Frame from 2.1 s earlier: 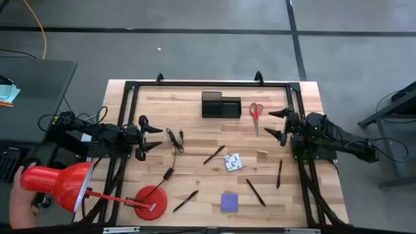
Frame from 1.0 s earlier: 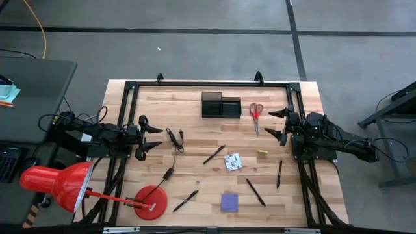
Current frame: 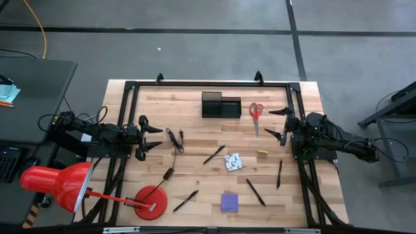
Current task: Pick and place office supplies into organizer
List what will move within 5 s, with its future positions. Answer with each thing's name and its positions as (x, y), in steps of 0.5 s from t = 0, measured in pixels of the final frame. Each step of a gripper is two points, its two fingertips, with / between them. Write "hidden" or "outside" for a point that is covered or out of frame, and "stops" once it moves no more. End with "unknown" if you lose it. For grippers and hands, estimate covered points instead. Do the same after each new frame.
robot's right gripper: (264, 129)/(268, 112) (264, 129)/(267, 113) (267, 120)/(269, 109) (269, 109)/(277, 103) (266, 117)/(272, 111) (260, 134)/(264, 127) (258, 149)/(261, 141) (259, 156)/(262, 147) (261, 156)/(265, 146) (260, 154)/(264, 144) (261, 153)/(264, 145)

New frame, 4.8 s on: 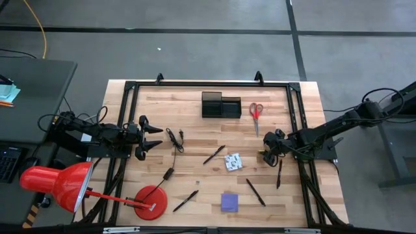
small yellow eraser: (263, 152) (263, 151) (261, 151) (257, 149) (251, 142) (247, 130) (233, 122) hidden hidden hidden hidden
robot's right gripper: (260, 153)/(264, 145) (261, 153)/(263, 148) (260, 154)/(260, 153) (253, 152)/(253, 152) (247, 142)/(247, 142) (243, 129)/(243, 129) (228, 122)/(228, 122) (213, 117)/(213, 116) (211, 111)/(211, 110) stops

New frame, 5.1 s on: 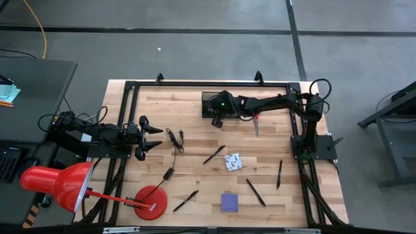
robot's right gripper: (210, 112)/(211, 108) (208, 114)/(211, 108) (213, 112)/(216, 106) (233, 107)/(237, 102) (257, 123)/(262, 120) (266, 123)/(271, 122) (264, 115)/(270, 113) (263, 106)/(270, 105) (258, 105)/(264, 103) (259, 108)/(265, 106) (259, 108)/(264, 107)

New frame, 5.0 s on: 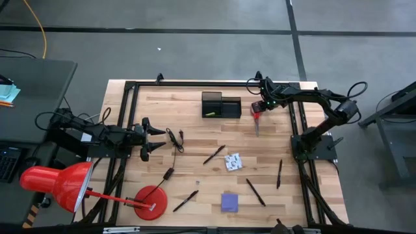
red-handled scissors: (256, 116) (255, 113) (253, 110) (250, 106) (241, 98) (230, 92) (219, 82) (208, 78) (209, 84) (211, 89) (208, 91)
robot's right gripper: (259, 108)/(264, 107) (261, 108)/(261, 107) (259, 104)/(259, 104) (258, 95)/(258, 94) (248, 86)/(248, 86) (237, 79)/(237, 78) (223, 70)/(223, 70) (211, 67)/(211, 66) (212, 75)/(212, 75) (213, 80)/(213, 80) (211, 82)/(212, 81)

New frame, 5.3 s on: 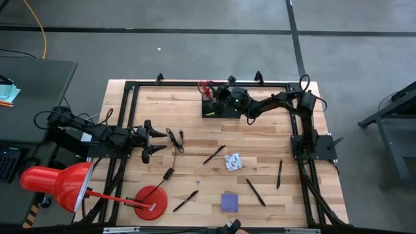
robot's left gripper: (167, 136)/(167, 146) (167, 136)/(167, 146) (167, 135)/(167, 145) (167, 134)/(167, 144) (167, 134)/(167, 144) (167, 133)/(168, 143) (167, 134)/(168, 143) (167, 132)/(168, 141) (165, 128)/(168, 137) (164, 124)/(167, 132) (165, 125)/(167, 133)
robot's right gripper: (208, 86)/(210, 84) (206, 89)/(209, 84) (206, 106)/(209, 99) (218, 129)/(219, 122) (224, 144)/(222, 138) (225, 149)/(224, 144) (234, 153)/(233, 147) (240, 166)/(240, 160) (248, 179)/(251, 173) (251, 198)/(253, 192) (250, 206)/(252, 200)

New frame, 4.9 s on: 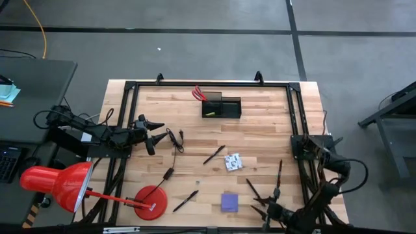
black pen: (256, 192) (256, 192) (256, 192) (254, 193) (253, 193) (252, 193) (250, 193) (250, 189) (245, 183) (240, 167) (237, 145)
robot's right gripper: (251, 205)/(253, 199) (256, 199)/(259, 195) (259, 202)/(261, 198) (257, 202)/(260, 198) (258, 199)/(259, 198) (257, 199)/(258, 198) (256, 197)/(256, 196) (256, 194)/(256, 193) (251, 189)/(252, 188) (244, 175)/(245, 174) (241, 151)/(242, 150)

